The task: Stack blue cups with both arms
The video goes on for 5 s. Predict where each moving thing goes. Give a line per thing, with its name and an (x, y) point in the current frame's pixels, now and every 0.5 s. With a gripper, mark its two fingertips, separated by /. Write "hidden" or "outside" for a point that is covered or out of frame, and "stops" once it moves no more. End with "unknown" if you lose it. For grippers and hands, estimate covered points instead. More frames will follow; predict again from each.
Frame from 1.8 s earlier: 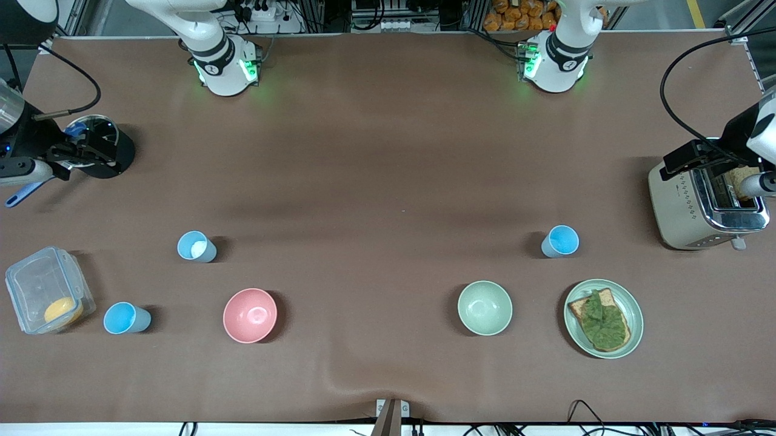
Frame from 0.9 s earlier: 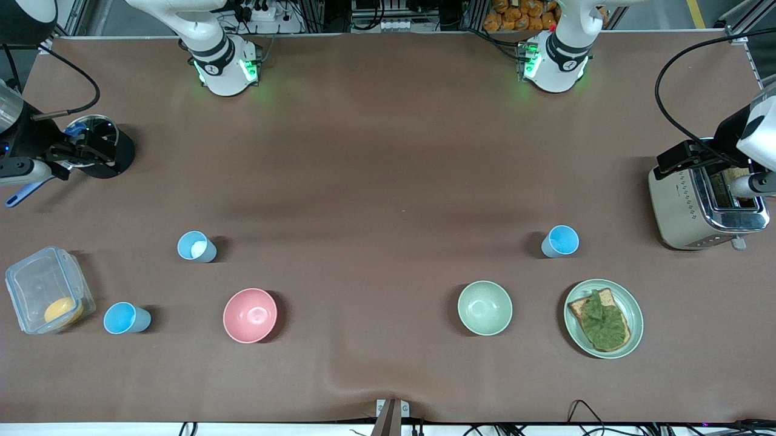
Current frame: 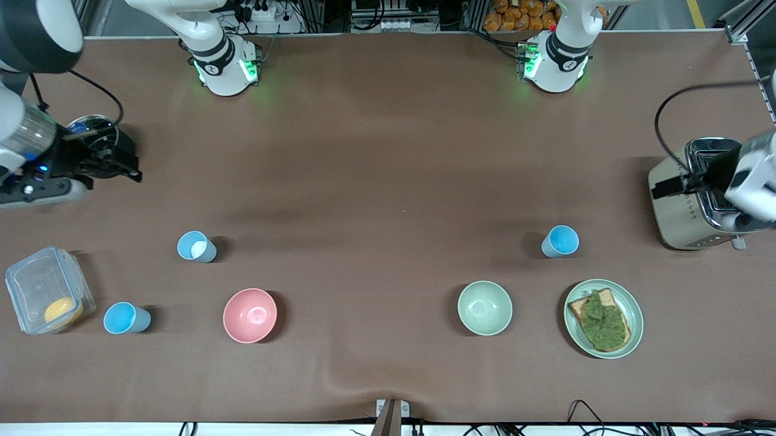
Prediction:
blue cup: (560, 241) (560, 241) (560, 241) (560, 241) (560, 241) (560, 241) (560, 242) (561, 247) (558, 257) (536, 247) (514, 237)
robot's left gripper: (655, 195)/(697, 188) (613, 225)/(649, 218) (623, 234)/(658, 228) (609, 245)/(643, 235) (575, 246)/(608, 234) (564, 239)/(596, 227) (561, 242)/(591, 231) (569, 248)/(577, 245) (572, 256)/(574, 256) (582, 247)/(583, 246) (572, 247)/(573, 246)
robot's right gripper: (96, 185)/(140, 178) (152, 225)/(191, 218) (184, 243)/(220, 238) (199, 243)/(232, 237) (214, 241)/(224, 240) (212, 242)/(215, 241) (267, 221)/(269, 221) (348, 189)/(350, 189) (368, 199)/(369, 199) (374, 193)/(384, 194) (340, 193)/(374, 198)

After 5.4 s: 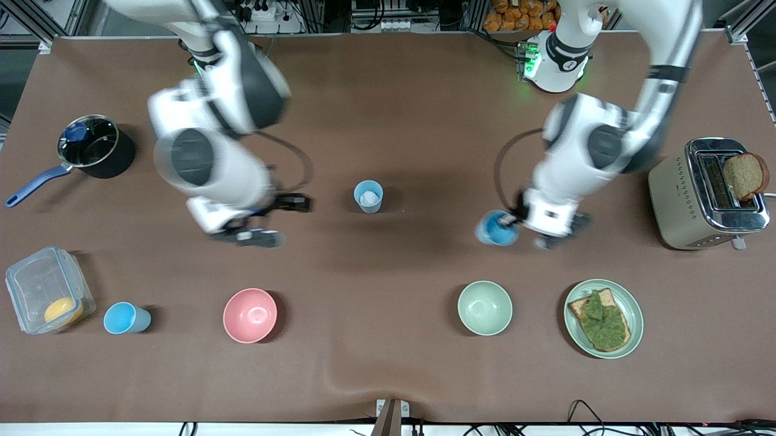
blue cup: (497, 229) (448, 212) (399, 194) (374, 188) (369, 191) stops
robot's left gripper: (503, 225)/(504, 224) (425, 193)/(427, 193) (394, 182)/(396, 182) (388, 181)/(389, 180) (382, 183)/(384, 182) (363, 186)/(387, 180) (411, 211)/(447, 200) (543, 249)/(581, 236) (575, 229)/(615, 217) (628, 194)/(677, 193) (649, 166)/(701, 167)
robot's right gripper: (259, 203)/(299, 207) (133, 206)/(175, 205) (95, 193)/(139, 186) (108, 190)/(150, 183) (87, 192)/(133, 185) (82, 187)/(127, 181) (76, 184)/(122, 178) stops

